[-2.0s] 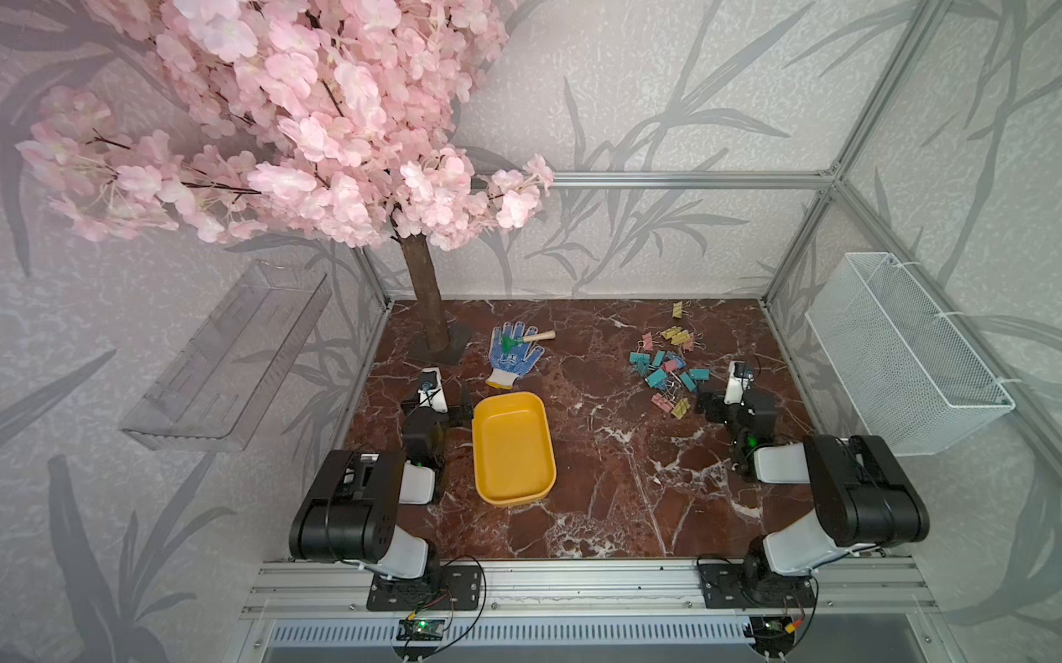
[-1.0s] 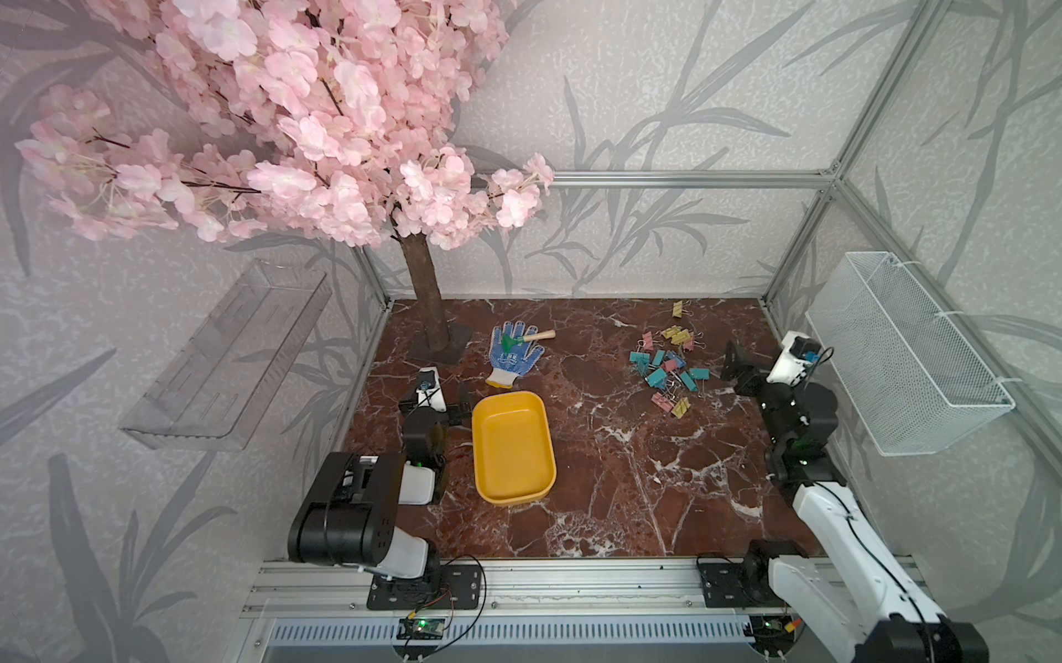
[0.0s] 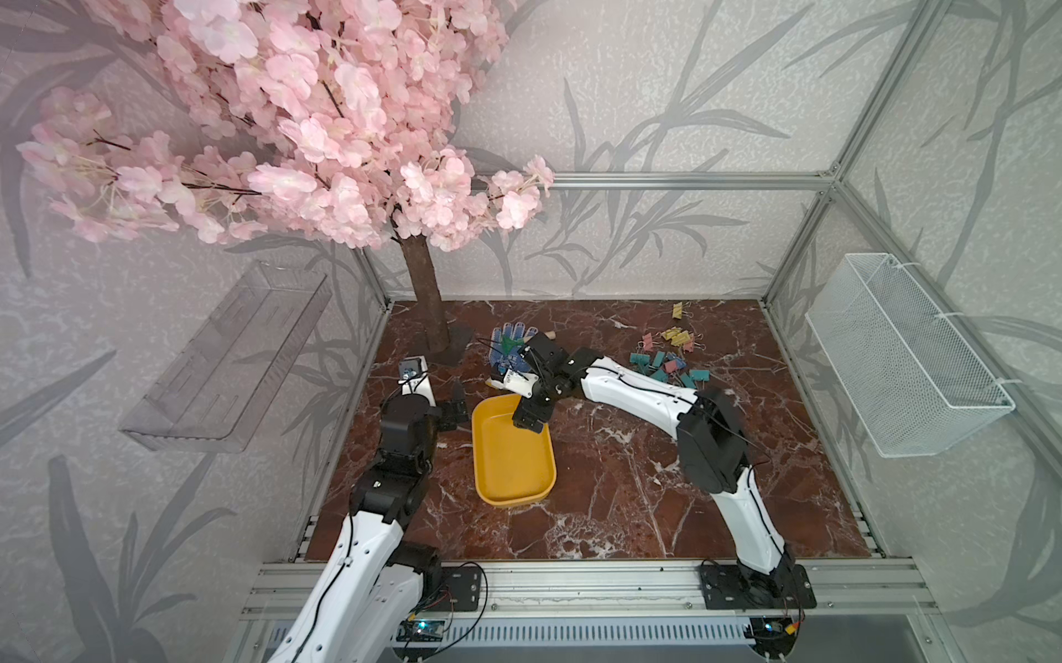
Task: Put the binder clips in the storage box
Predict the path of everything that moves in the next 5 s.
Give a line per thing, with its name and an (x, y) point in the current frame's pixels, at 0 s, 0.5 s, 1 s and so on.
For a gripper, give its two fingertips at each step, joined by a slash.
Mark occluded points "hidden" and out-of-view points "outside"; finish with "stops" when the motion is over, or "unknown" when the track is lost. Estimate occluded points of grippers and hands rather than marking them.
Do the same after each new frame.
yellow storage box: (513, 448) (512, 457) (511, 463) (586, 454) (626, 467) (619, 466) stops
pink binder clip: hidden hidden hidden (662, 403) (662, 403) (662, 403) (662, 403) hidden hidden (644, 383) (620, 456)
robot's left gripper: (408, 388)/(458, 381) (406, 387)/(457, 381) (411, 387)/(461, 382) (451, 371)/(494, 373) (478, 360)/(520, 370) (481, 364)/(523, 377) (480, 365)/(523, 378) (482, 368)/(524, 380) (496, 370)/(535, 387) (520, 376)/(554, 403) (505, 370)/(544, 393)
robot's right gripper: (515, 425)/(529, 391) (497, 411)/(501, 397) (520, 415)/(521, 413) (657, 440)/(660, 440) (677, 470)/(686, 471) (656, 448)/(681, 448) (659, 394)/(675, 398) (643, 402)/(661, 397) (661, 395)/(661, 395) (652, 381)/(652, 381) (632, 473)/(632, 474)

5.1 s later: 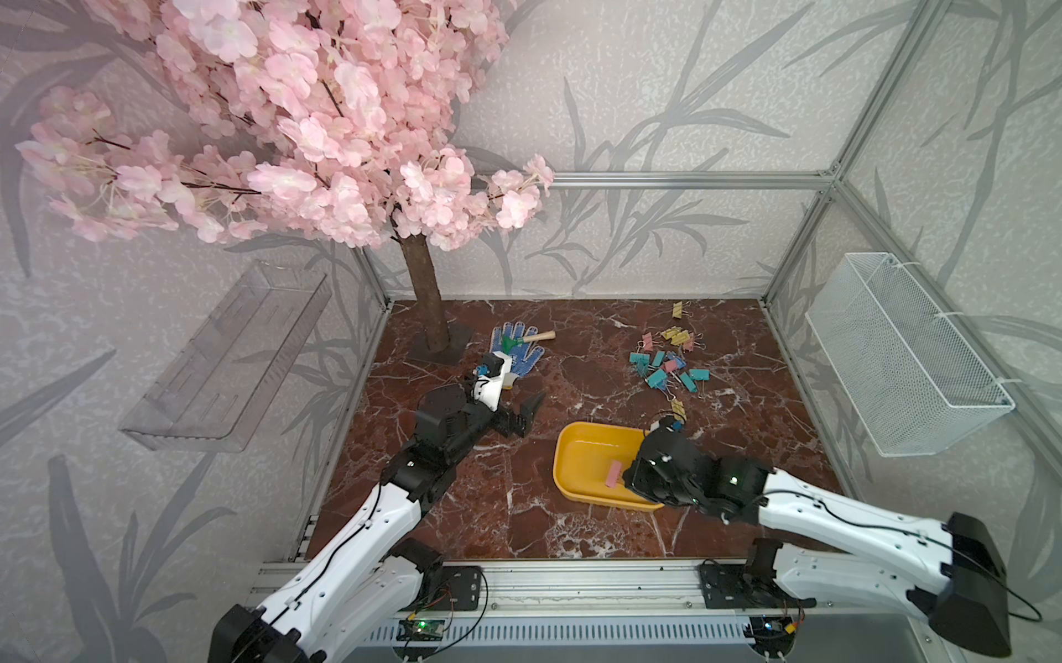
pink binder clip: (614, 474) hidden hidden (577, 451) stops
yellow binder clip: (679, 409) (679, 409) (679, 409) hidden (679, 409) (679, 409) hidden hidden (617, 455) (574, 471) (572, 473)
robot's left gripper: (505, 370)/(544, 393) (502, 371)/(542, 394) (502, 371)/(541, 393) (502, 371)/(541, 393) (504, 372)/(542, 394) (505, 372)/(543, 395) (505, 372)/(544, 395) (506, 373)/(544, 396) (512, 375)/(548, 400) (526, 380)/(558, 412) (526, 381)/(558, 412)
robot's right gripper: (625, 475)/(626, 475) (596, 456)/(597, 457) (580, 448)/(582, 449) (578, 438)/(601, 446) (668, 385)/(693, 393) (666, 409)/(683, 408) (680, 399)/(681, 399) (687, 387)/(688, 388) (626, 463)/(626, 464) (583, 470)/(584, 471) (586, 469)/(596, 478)

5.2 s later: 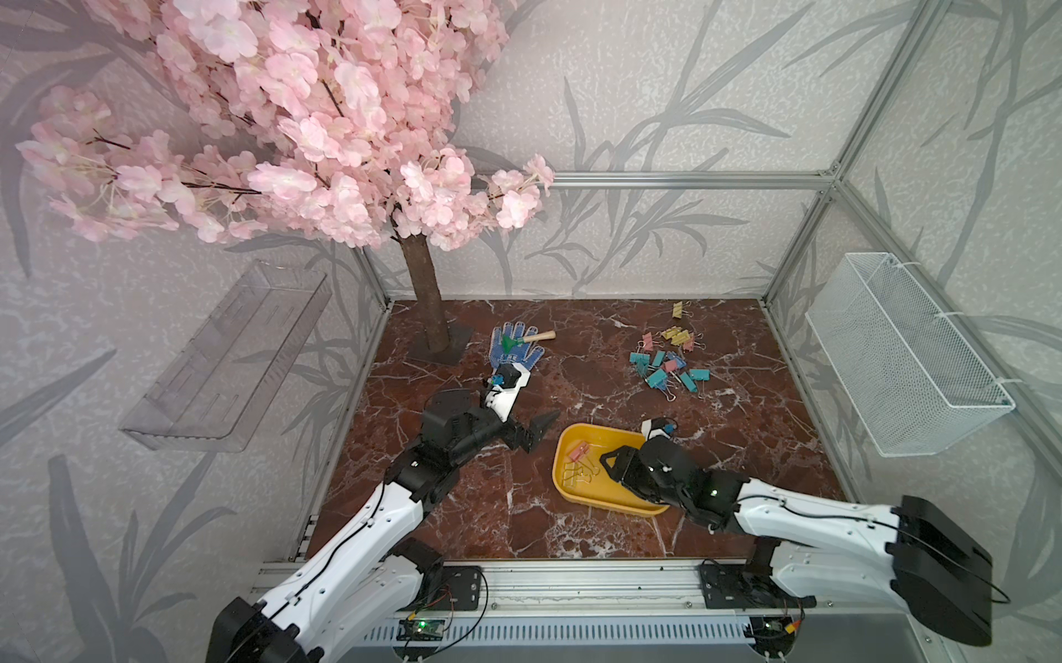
teal binder clip: (687, 381) (687, 381) (687, 381) (691, 384) (689, 391) (628, 413) (579, 452) (572, 456) stops
teal binder clip: (699, 375) (699, 375) hidden (699, 375) hidden (765, 371) (765, 371) (765, 371) hidden (765, 371) (765, 371)
robot's left gripper: (525, 380)/(558, 412) (527, 381)/(559, 413) (539, 388)/(567, 424) (546, 393)/(573, 432) (542, 391)/(571, 428) (523, 380)/(559, 411) (517, 378)/(555, 408) (518, 378)/(555, 408) (520, 380)/(557, 410) stops
robot's right gripper: (602, 458)/(617, 469) (684, 372)/(704, 382) (676, 374)/(697, 372) (686, 373)/(698, 370) (704, 375)/(705, 375) (631, 411)/(632, 411) (582, 451)/(582, 451) (590, 435)/(605, 440) (722, 364)/(743, 376) (730, 356)/(767, 365) (751, 363)/(786, 382)

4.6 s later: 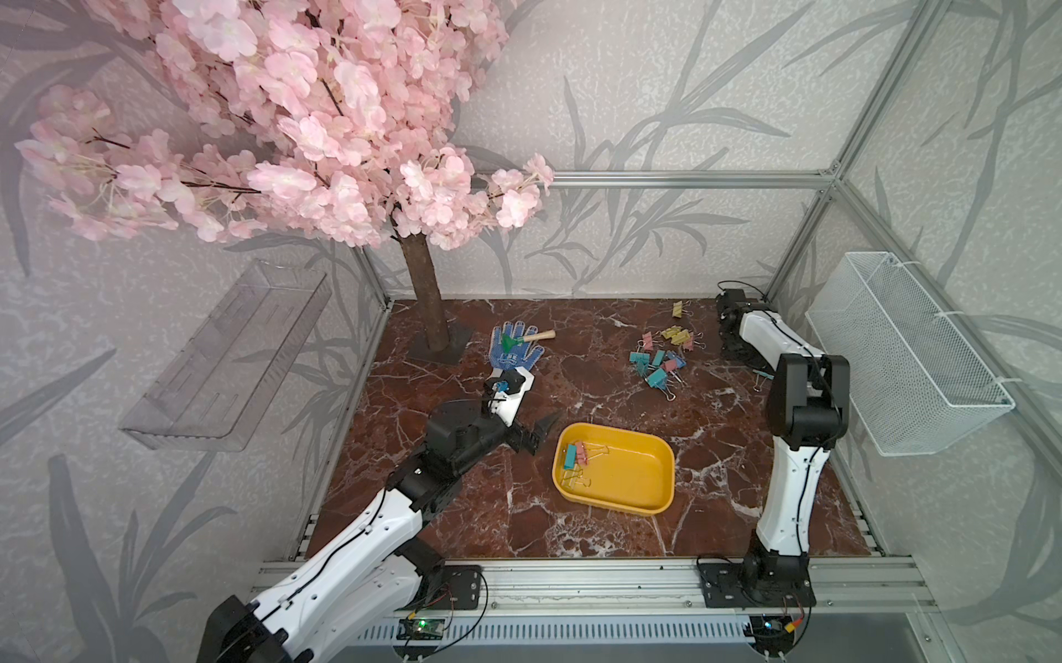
teal binder clip: (765, 371) (765, 371) (765, 371) (765, 371) (763, 373) hidden hidden (715, 408) (714, 410) hidden hidden
robot's right gripper: (742, 359)/(779, 371) (753, 364)/(786, 385) (755, 354)/(788, 373) (750, 363)/(776, 376) (732, 372)/(759, 390) (726, 375)/(748, 393) (688, 399)/(710, 415) (709, 387)/(747, 407) (702, 405)/(729, 417) (703, 396)/(724, 403) (602, 440)/(622, 430)

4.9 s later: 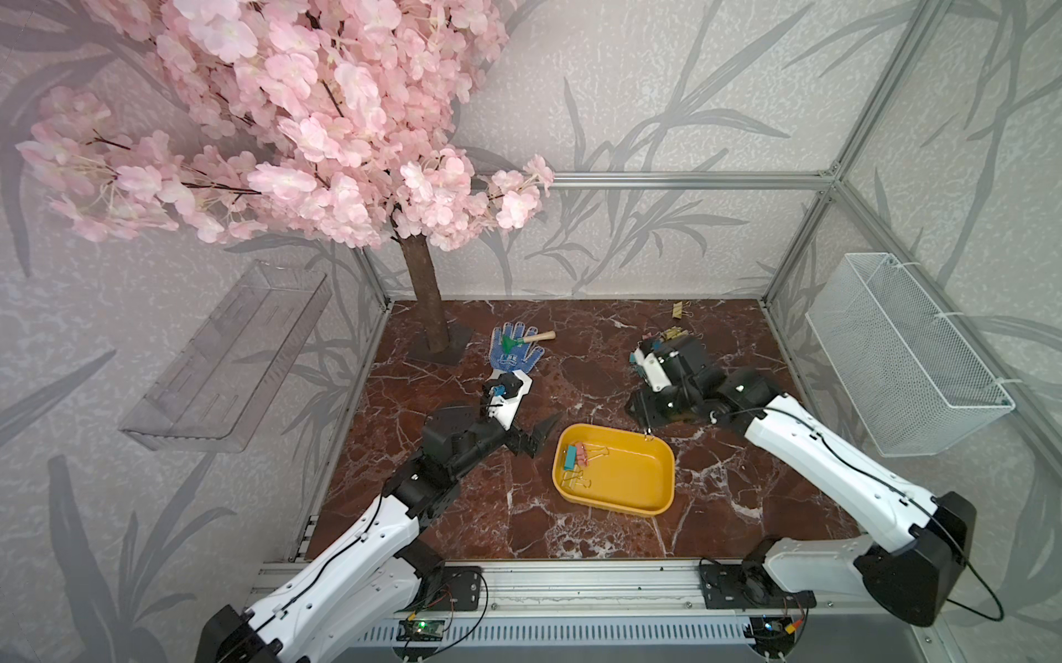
robot's left gripper: (525, 381)/(561, 414) (517, 383)/(554, 418) (520, 384)/(555, 420) (588, 371)/(611, 380) (657, 370)/(671, 372) (642, 376)/(654, 377) (638, 379)/(648, 380) (636, 380)/(637, 380) (630, 361)/(632, 361) (609, 476)/(611, 476) (588, 487)/(591, 488)
robot's right gripper: (629, 408)/(650, 403) (566, 479)/(584, 466) (553, 475)/(582, 454) (669, 389)/(706, 400) (689, 403)/(721, 426) (689, 424)/(721, 447) (688, 427)/(720, 451) (686, 430)/(720, 451) (671, 438)/(701, 455) (677, 452)/(710, 470) (680, 458)/(715, 478)

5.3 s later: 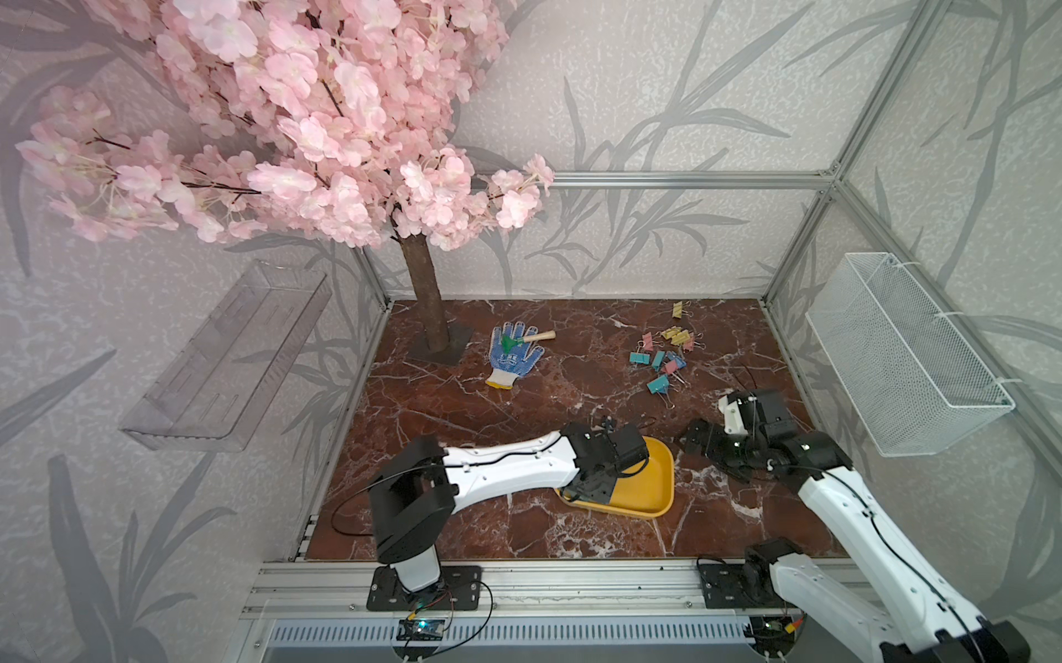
teal binder clip: (639, 358) (639, 358) (639, 358) (640, 358) (643, 359) (642, 400) hidden hidden hidden (599, 462) (599, 462)
robot's left gripper: (578, 476)/(595, 483) (476, 366)/(522, 366) (492, 362)/(529, 373) (498, 364)/(534, 380) (496, 362)/(532, 379) (527, 386)/(554, 416) (537, 393)/(561, 431) stops
robot's right gripper: (675, 441)/(711, 461) (646, 374)/(679, 388) (629, 336)/(654, 338) (633, 342)/(645, 343) (637, 349)/(639, 349) (648, 374)/(649, 374) (619, 444)/(620, 444) (591, 446)/(595, 446) (625, 400)/(643, 403) (670, 376)/(687, 386) (658, 393)/(675, 401)

